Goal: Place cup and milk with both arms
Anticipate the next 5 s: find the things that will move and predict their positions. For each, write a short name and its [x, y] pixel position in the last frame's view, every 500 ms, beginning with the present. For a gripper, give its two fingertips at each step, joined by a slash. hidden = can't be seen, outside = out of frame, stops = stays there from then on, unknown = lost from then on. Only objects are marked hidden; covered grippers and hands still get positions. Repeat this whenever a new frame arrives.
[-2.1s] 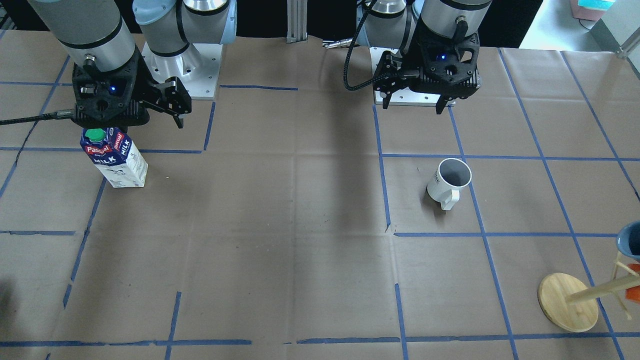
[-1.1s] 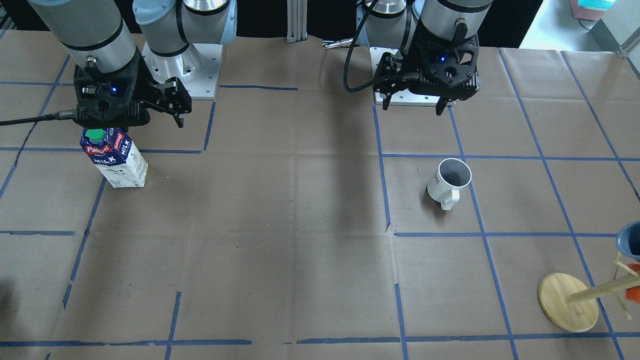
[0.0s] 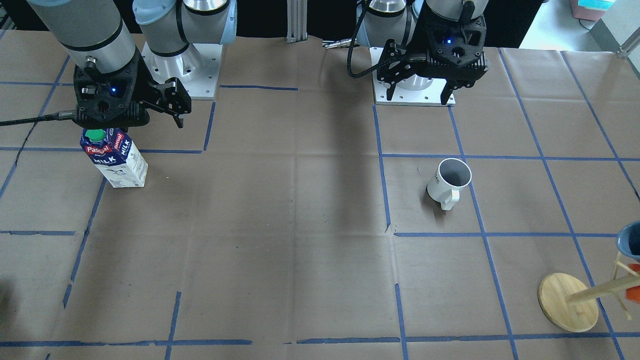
white mug: [449, 183] [449, 183] [449, 183] [449, 183] [449, 183] [447, 184] [446, 185] [439, 194] [423, 214] [377, 255] [344, 277]
robot's left gripper: [438, 104]/[390, 100] [466, 112]/[422, 109] [481, 148]/[442, 143] [482, 167]/[446, 160] [483, 180]/[448, 172] [479, 182]/[448, 175] [469, 183]/[454, 180] [468, 183]/[467, 183] [445, 212]/[443, 212] [385, 270]/[384, 269] [347, 301]/[346, 300]

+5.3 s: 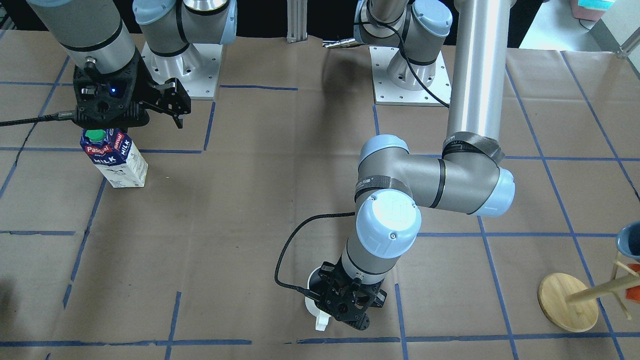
robot's left gripper: [343, 298]/[342, 297] [342, 294]/[340, 293] [341, 292]/[339, 292] [337, 290]/[335, 290] [340, 290]/[331, 286] [361, 276]/[323, 261] [388, 197]/[340, 185] [407, 119]/[357, 111] [412, 104]/[362, 96] [427, 108]/[377, 102] [441, 105]/[390, 100]
robot's right gripper: [179, 126]/[128, 129] [179, 126]/[128, 129] [178, 126]/[128, 130] [179, 124]/[129, 129] [175, 126]/[125, 131] [164, 130]/[113, 134] [115, 124]/[63, 130] [90, 116]/[40, 123] [102, 127]/[56, 135] [116, 136]/[73, 144] [124, 134]/[83, 141]

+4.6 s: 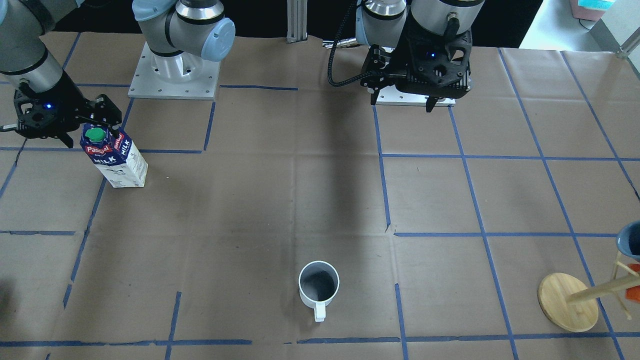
blue and white milk carton with green cap: [115, 156] [115, 156] [115, 156] [104, 156] [93, 157] [119, 181] [176, 226] [233, 270] [257, 278] [273, 284] [274, 285]
robot's left gripper: [432, 109]/[382, 103] [441, 107]/[390, 102] [454, 112]/[403, 109] [466, 115]/[414, 113] [467, 116]/[415, 114] stops
robot's right gripper: [119, 136]/[76, 144] [125, 134]/[85, 140] [122, 136]/[90, 139] [116, 137]/[88, 139] [97, 137]/[67, 139] [73, 145]/[40, 147] [128, 205]/[91, 208] [242, 253]/[209, 257] [278, 270]/[247, 273] [286, 279]/[253, 281] [288, 271]/[240, 273]

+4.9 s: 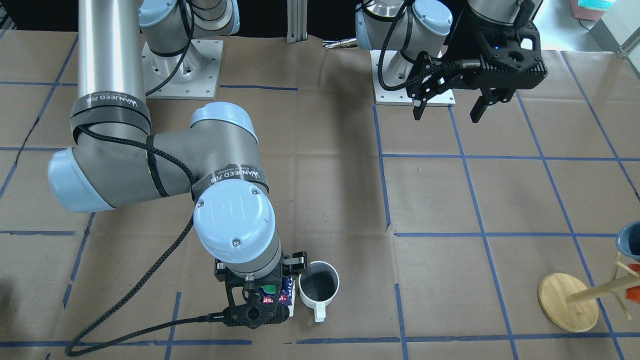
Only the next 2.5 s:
robot's right gripper: [290, 274]/[243, 277] [261, 244]/[210, 250] [196, 176]/[143, 180] [178, 125]/[128, 125] [189, 121]/[140, 120] [187, 124]/[137, 123]

